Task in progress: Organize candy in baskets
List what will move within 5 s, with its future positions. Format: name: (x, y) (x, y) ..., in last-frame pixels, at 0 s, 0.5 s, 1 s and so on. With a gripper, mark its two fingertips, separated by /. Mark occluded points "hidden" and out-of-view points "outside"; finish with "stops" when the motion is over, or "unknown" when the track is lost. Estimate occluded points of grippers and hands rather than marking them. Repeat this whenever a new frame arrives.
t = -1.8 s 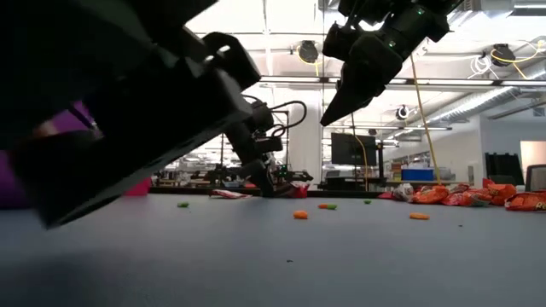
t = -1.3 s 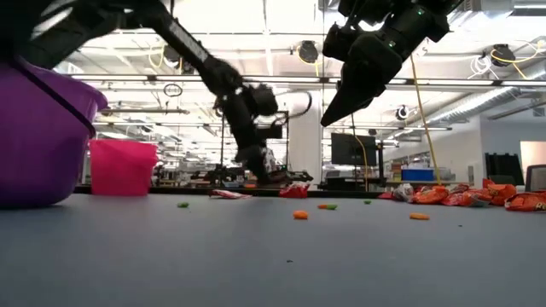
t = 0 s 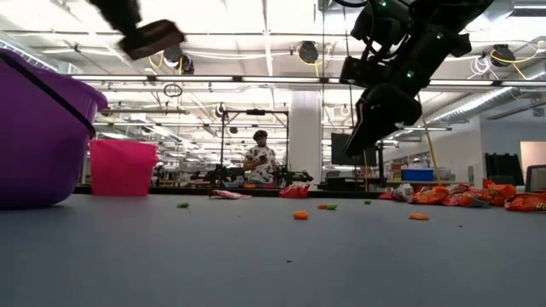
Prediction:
brown candy bar: (152, 39) (75, 84) hidden hidden hidden hidden hidden hidden hidden hidden hidden
orange candy packet: (431, 195) (431, 195) (431, 195) (431, 195) (431, 195) (431, 196) (412, 186) (345, 149) (298, 147) (279, 178) (263, 197)
robot's left gripper: (141, 48)/(140, 47) (43, 90)/(42, 89) (56, 100)/(47, 91) (133, 77)/(121, 67) (166, 76)/(158, 71) (185, 74)/(180, 70) (200, 69)/(196, 64) (232, 74)/(233, 71) (251, 93)/(253, 87) (250, 99)/(252, 94) (245, 111)/(245, 107)
robot's right gripper: (347, 154)/(346, 153) (347, 155)/(347, 153) (346, 156)/(347, 154) (395, 163)/(397, 160) (436, 185)/(437, 181) (434, 199)/(436, 196) (428, 193)/(428, 193) (341, 140)/(341, 140) (286, 111)/(286, 111) (285, 126)/(285, 126) (279, 181)/(284, 186)

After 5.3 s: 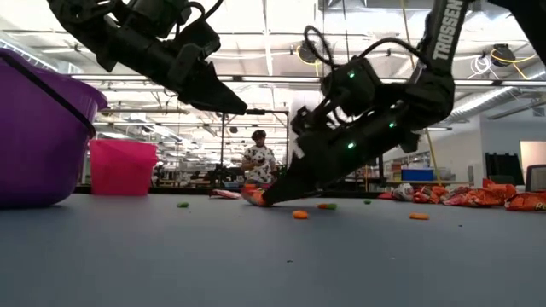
orange candy packet: (258, 196) (253, 189) (259, 153) (261, 104) (260, 86) (255, 76) (234, 79) (181, 88) (142, 112) hidden hidden
robot's left gripper: (245, 111)/(246, 107) (245, 111)/(245, 107) (245, 111)/(246, 106) (248, 100)/(253, 93) (256, 85)/(260, 73) (258, 77)/(260, 70) (239, 81)/(241, 79) (180, 93)/(182, 93) (138, 111)/(141, 114) (131, 125)/(139, 131) (189, 87)/(195, 82)
robot's right gripper: (264, 199)/(271, 201) (262, 206)/(263, 205) (272, 150)/(272, 150) (273, 112)/(273, 112) (267, 92)/(267, 92) (262, 85)/(263, 85) (277, 80)/(282, 76) (295, 142)/(301, 137) (296, 159)/(302, 153) (296, 159)/(302, 153) (296, 151)/(303, 147)

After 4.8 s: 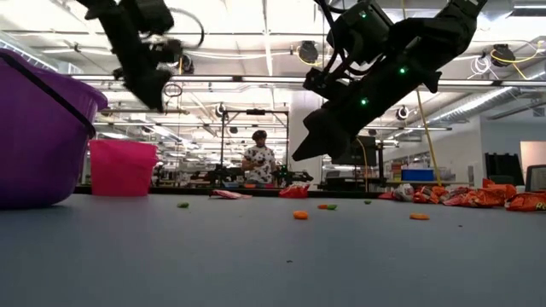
red and white candy packet: (425, 196) (425, 196) (425, 196) (425, 196) (425, 196) (426, 196) (408, 195) (404, 196) (390, 188) (352, 162) (314, 137)
orange candy packet: (435, 194) (435, 194) (435, 194) (435, 194) (435, 194) (435, 194) (422, 196) (418, 196) stops
robot's left gripper: (153, 109)/(163, 112) (205, 82)/(207, 73) (213, 95)/(212, 84) (210, 101)/(209, 92) (210, 100)/(209, 90) (210, 100)/(209, 90) (210, 99)/(209, 89) (211, 99)/(209, 89) (210, 99)/(209, 90) (211, 98)/(210, 89) (216, 84)/(219, 71)
robot's right gripper: (295, 157)/(301, 153) (322, 136)/(328, 134) (397, 155)/(412, 148) (416, 177)/(434, 171) (426, 194)/(435, 190) (432, 193)/(432, 193) (409, 183)/(409, 183) (398, 182)/(403, 182) (403, 199)/(419, 195) (398, 202)/(400, 201) (314, 155)/(315, 155)

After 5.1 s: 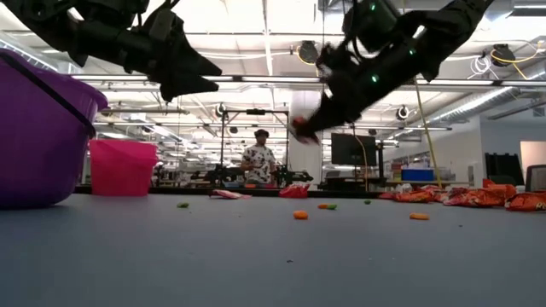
red and white candy packet: (304, 130) (281, 93) (267, 83) (264, 79) (258, 79) (226, 74) (161, 100) (142, 119) hidden hidden hidden
robot's left gripper: (219, 86)/(221, 71) (243, 75)/(244, 57) (261, 82)/(264, 63) (265, 74)/(266, 63) (263, 70)/(264, 66) (229, 65)/(230, 61) (167, 94)/(170, 94) (143, 114)/(147, 116) (139, 114)/(150, 119) (201, 78)/(205, 70) (212, 84)/(214, 76)
robot's right gripper: (296, 131)/(297, 131) (276, 92)/(277, 93) (260, 79)/(261, 80) (258, 75)/(260, 77) (259, 68)/(263, 74) (303, 84)/(305, 90) (312, 117)/(314, 119) (313, 123)/(315, 124) (312, 123)/(315, 125) (358, 150)/(364, 149) (410, 181)/(417, 174)

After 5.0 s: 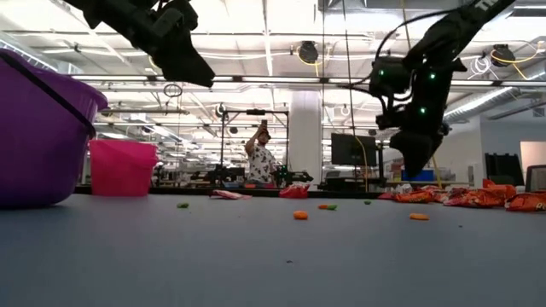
orange candy packet: (415, 196) (414, 197) (410, 196) (376, 190) (320, 157) (280, 98) (267, 65) (263, 69) (245, 72) (193, 89) (145, 116)
robot's left gripper: (212, 84)/(214, 76) (212, 85)/(213, 77) (215, 81)/(217, 72) (218, 82)/(220, 73) (251, 84)/(251, 80) (265, 89)/(264, 85) (275, 64)/(272, 59) (274, 63)/(273, 62) (255, 65)/(255, 64) (201, 86)/(204, 86) (150, 114)/(154, 116)
robot's right gripper: (410, 181)/(417, 174) (429, 204)/(433, 196) (423, 200)/(423, 200) (385, 199)/(385, 199) (331, 172)/(331, 172) (284, 111)/(284, 111) (268, 89)/(268, 89) (263, 86)/(264, 87) (289, 68)/(289, 77) (306, 99)/(307, 104) (308, 103)/(309, 108)

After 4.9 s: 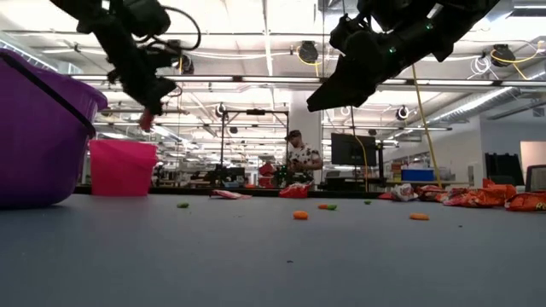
orange candy packet: (149, 115) (129, 122) hidden hidden hidden hidden hidden hidden hidden hidden hidden
orange candy packet: (480, 198) (480, 198) (480, 198) (480, 198) (480, 198) (480, 198) (470, 197) (409, 182) (321, 142) (300, 113) (279, 84)
robot's left gripper: (157, 112)/(162, 114) (136, 119)/(142, 121) (169, 118)/(178, 116) (221, 76)/(223, 67) (216, 91)/(216, 81) (216, 93)/(215, 83) (216, 93)/(215, 83) (216, 91)/(216, 81) (221, 89)/(219, 79) (248, 87)/(247, 78) (267, 73)/(268, 63)
robot's right gripper: (308, 103)/(309, 108) (308, 102)/(309, 108) (308, 102)/(310, 109) (373, 150)/(378, 150) (448, 173)/(450, 171) (484, 188)/(485, 182) (495, 197)/(494, 196) (407, 185)/(407, 185) (312, 136)/(312, 136) (287, 101)/(287, 101) (281, 87)/(281, 87)

